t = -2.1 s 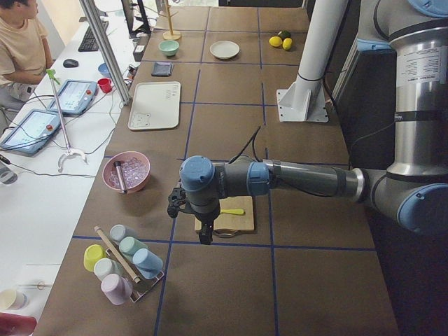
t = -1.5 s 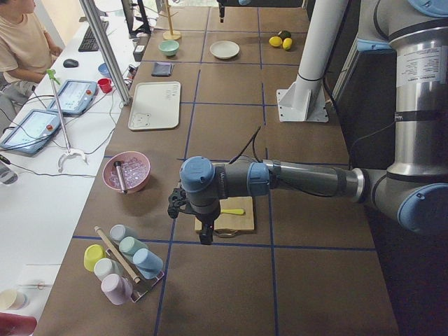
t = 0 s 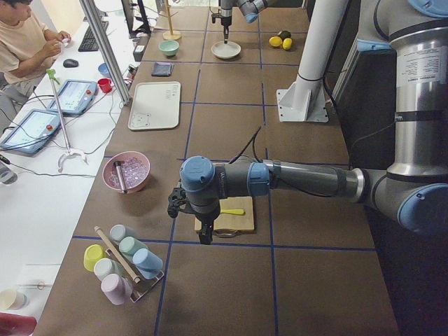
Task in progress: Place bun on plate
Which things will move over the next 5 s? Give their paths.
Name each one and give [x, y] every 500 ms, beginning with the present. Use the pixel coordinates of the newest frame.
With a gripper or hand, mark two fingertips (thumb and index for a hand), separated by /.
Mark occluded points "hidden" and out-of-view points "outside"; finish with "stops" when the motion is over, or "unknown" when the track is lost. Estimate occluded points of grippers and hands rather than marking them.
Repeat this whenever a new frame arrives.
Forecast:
round cream plate: [226, 50] [221, 56] [218, 65] [220, 78] [223, 91] [225, 102] stops
hand on the left: [58, 42]/[62, 45] [63, 42]/[67, 45] [65, 39]/[69, 41] [60, 29]/[65, 29] [56, 19]/[61, 17] [53, 10]/[57, 8] [51, 9]/[53, 4] [50, 8]/[50, 2] [48, 8]/[50, 2] stops
hand on the right: [64, 39]/[70, 39] [64, 40]/[70, 41] [62, 37]/[68, 38] [59, 28]/[63, 27] [55, 19]/[58, 16] [52, 11]/[54, 7] [53, 9]/[54, 4] stops
robot's left gripper: [209, 240]/[214, 214] [209, 239]/[214, 214] [209, 240]/[214, 214] [210, 241]/[214, 215] [210, 242]/[214, 216] [210, 242]/[215, 217] [209, 241]/[214, 215] [209, 241]/[214, 216] [209, 241]/[213, 216] [202, 236]/[207, 211] [191, 219]/[199, 196]
robot's right gripper: [226, 44]/[226, 43] [223, 45]/[223, 45] [217, 59]/[217, 59] [221, 81]/[222, 81] [227, 90]/[227, 90] [224, 90]/[225, 86] [208, 60]/[209, 53] [204, 25]/[202, 19] [219, 6]/outside [230, 3]/outside [230, 3]/outside

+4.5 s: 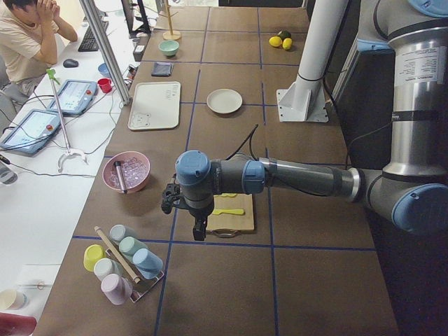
small white bun: hidden hidden [225, 169] [225, 169] [225, 169] [225, 168] [224, 164] [224, 154] [223, 129] [222, 104] [223, 100]
hand on the left: [46, 7]/[50, 1] [46, 7]/[50, 1] [45, 6]/[50, 1] [41, 6]/[45, 0] [36, 5]/[40, 0] [36, 5]/[38, 0] [39, 6]/[41, 0] [41, 6]/[43, 1] stops
robot's left gripper: [203, 236]/[207, 211] [191, 219]/[199, 196] [202, 184]/[208, 165] [214, 174]/[218, 158] [218, 179]/[222, 164] [220, 179]/[225, 163] [223, 173]/[224, 168] [219, 153]/[220, 151] [215, 114]/[215, 112] [218, 98]/[218, 95] [224, 104]/[223, 98]

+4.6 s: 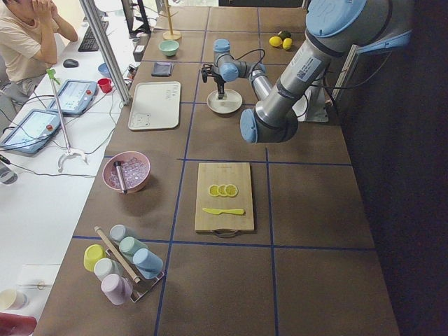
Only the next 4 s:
hand on the left: [38, 5]/[43, 0] [42, 7]/[47, 1] [39, 7]/[44, 1] [37, 8]/[41, 2] [38, 9]/[43, 3] [40, 10]/[46, 4] [45, 11]/[51, 6] [50, 12]/[56, 7] [55, 12]/[61, 8]
hand on the right: [48, 8]/[49, 2] [51, 9]/[52, 3] [47, 10]/[48, 3] [44, 10]/[45, 4] [45, 11]/[47, 5] [47, 11]/[49, 5] [49, 12]/[51, 6] [50, 12]/[54, 7] [52, 13]/[56, 8]
robot's left gripper: [221, 100]/[220, 97] [223, 104]/[222, 96] [218, 108]/[219, 96] [198, 132]/[204, 119] [186, 181]/[195, 163] [198, 224]/[206, 200] [211, 239]/[216, 214] [212, 241]/[217, 216] [214, 242]/[218, 217]

